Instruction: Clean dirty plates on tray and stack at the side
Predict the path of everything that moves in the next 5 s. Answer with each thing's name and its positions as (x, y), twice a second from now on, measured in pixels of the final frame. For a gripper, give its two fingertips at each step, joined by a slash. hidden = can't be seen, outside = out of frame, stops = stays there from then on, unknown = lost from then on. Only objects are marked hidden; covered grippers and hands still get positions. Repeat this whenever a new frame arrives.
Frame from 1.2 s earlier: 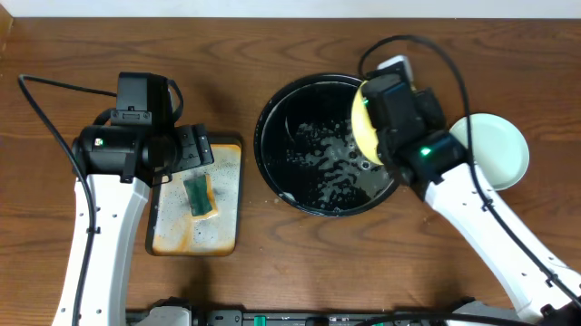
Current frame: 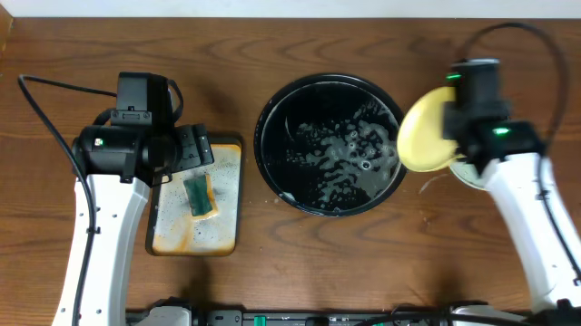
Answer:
yellow plate: (433, 129) (470, 150) (488, 151) stops
robot's left gripper: (159, 159)/(203, 147) (159, 159)/(203, 147) (159, 159)/(203, 147) (159, 159)/(203, 147) (159, 159)/(203, 147) (159, 159)/(203, 147) (159, 159)/(203, 147) (159, 159)/(203, 147) (159, 159)/(203, 147) (159, 166)/(204, 154) (127, 161)/(174, 147)
robot's right gripper: (482, 115)/(482, 115) (542, 147)/(542, 147) (498, 118)/(507, 123) (400, 126)/(440, 114) (413, 176)/(459, 163) (453, 178)/(520, 161) (403, 213)/(450, 190) (394, 203)/(441, 179) stops

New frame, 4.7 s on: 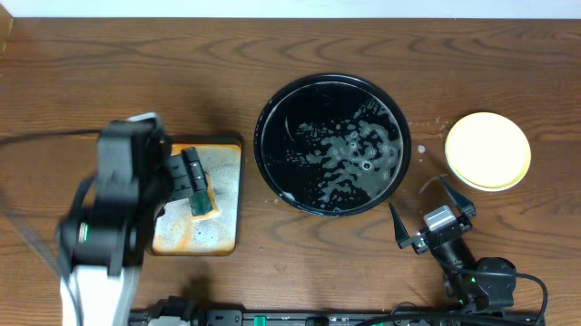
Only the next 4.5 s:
robot's left gripper: (147, 167)/(193, 155) (121, 164)/(169, 153) (140, 181)/(184, 174) (163, 188)/(203, 183) stops

